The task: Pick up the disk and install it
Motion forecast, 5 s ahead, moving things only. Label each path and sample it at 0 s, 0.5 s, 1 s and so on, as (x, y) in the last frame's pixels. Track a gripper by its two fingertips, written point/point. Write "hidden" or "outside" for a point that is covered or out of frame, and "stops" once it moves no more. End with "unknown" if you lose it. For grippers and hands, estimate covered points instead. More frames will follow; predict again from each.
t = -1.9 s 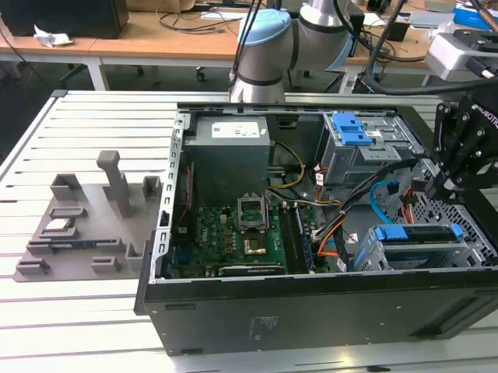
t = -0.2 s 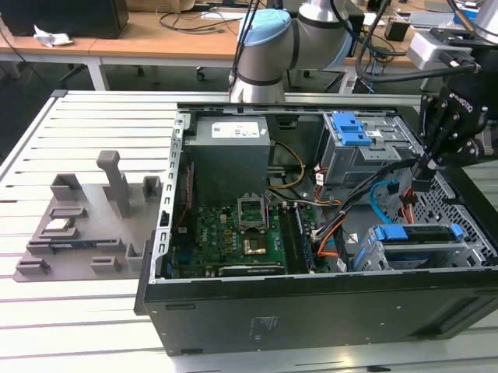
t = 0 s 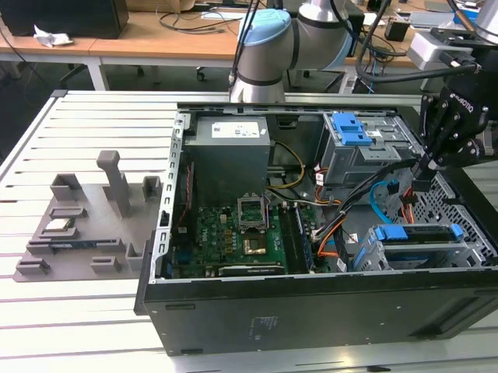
power cable with black connector: (410, 199) (410, 199) (410, 199) (410, 199) (410, 199) (410, 199) (410, 199) (409, 199) (410, 201) (413, 205) (420, 211)
gripper: (427, 176)/(427, 177) (429, 176)/(429, 177) (429, 176)/(429, 177) (425, 171)/(432, 182) (424, 170)/(433, 183) (423, 175)/(431, 187) (423, 179)/(432, 192) (425, 182)/(431, 190) (427, 185)/(429, 189) (436, 199)/(438, 203) (444, 214)/(447, 218)

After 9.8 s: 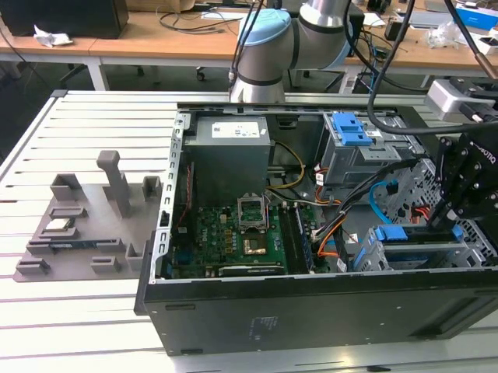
gripper: (442, 221)/(444, 225) (444, 221)/(446, 225) (439, 224)/(441, 228) (438, 224)/(441, 229) (445, 212)/(450, 220) (462, 195)/(462, 196) (462, 195)/(462, 195) (462, 195)/(462, 195) (456, 187)/(468, 203) (448, 186)/(459, 201) (433, 181)/(443, 196)

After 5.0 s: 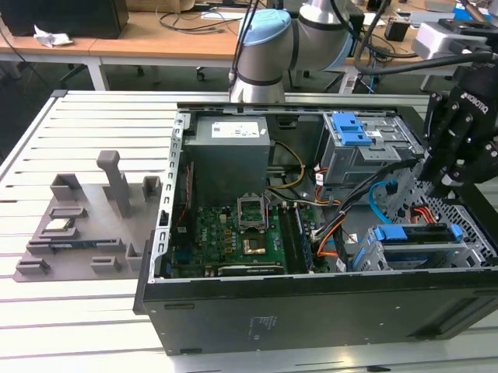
gripper: (433, 181)/(443, 196) (414, 177)/(423, 191) (406, 179)/(416, 193) (400, 180)/(409, 194) (394, 181)/(404, 195) (391, 185)/(401, 198) (391, 185)/(401, 198) (395, 190)/(397, 193) (396, 193)/(399, 196) (400, 199)/(403, 202) (415, 202)/(417, 206)

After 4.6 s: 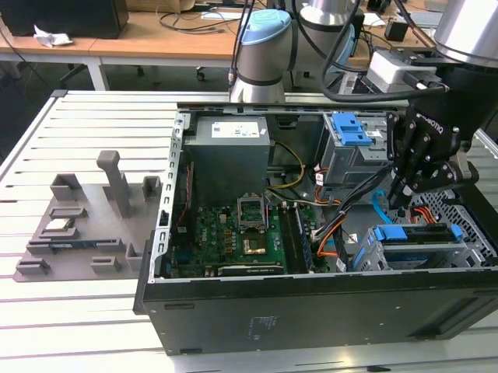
blue SATA data cable: (383, 204) (388, 205) (393, 207) (398, 208) stops
gripper: (402, 200)/(404, 203) (416, 204)/(419, 208) (420, 213)/(423, 216) (427, 216)/(429, 220) (428, 219)/(431, 222) (428, 219)/(431, 222) (427, 219)/(430, 222) (428, 219)/(431, 223) (428, 220)/(431, 224) (428, 221)/(431, 225) (427, 224)/(430, 228)

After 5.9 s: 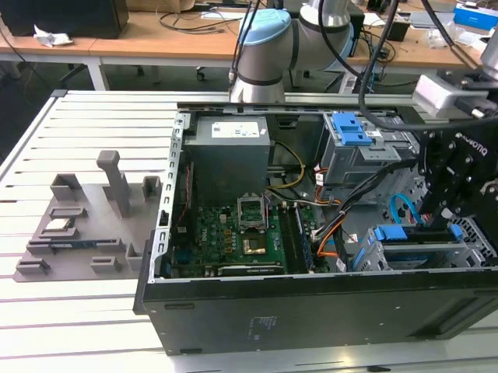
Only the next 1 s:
gripper: (428, 215)/(438, 226) (448, 198)/(450, 200) (452, 195)/(453, 195)

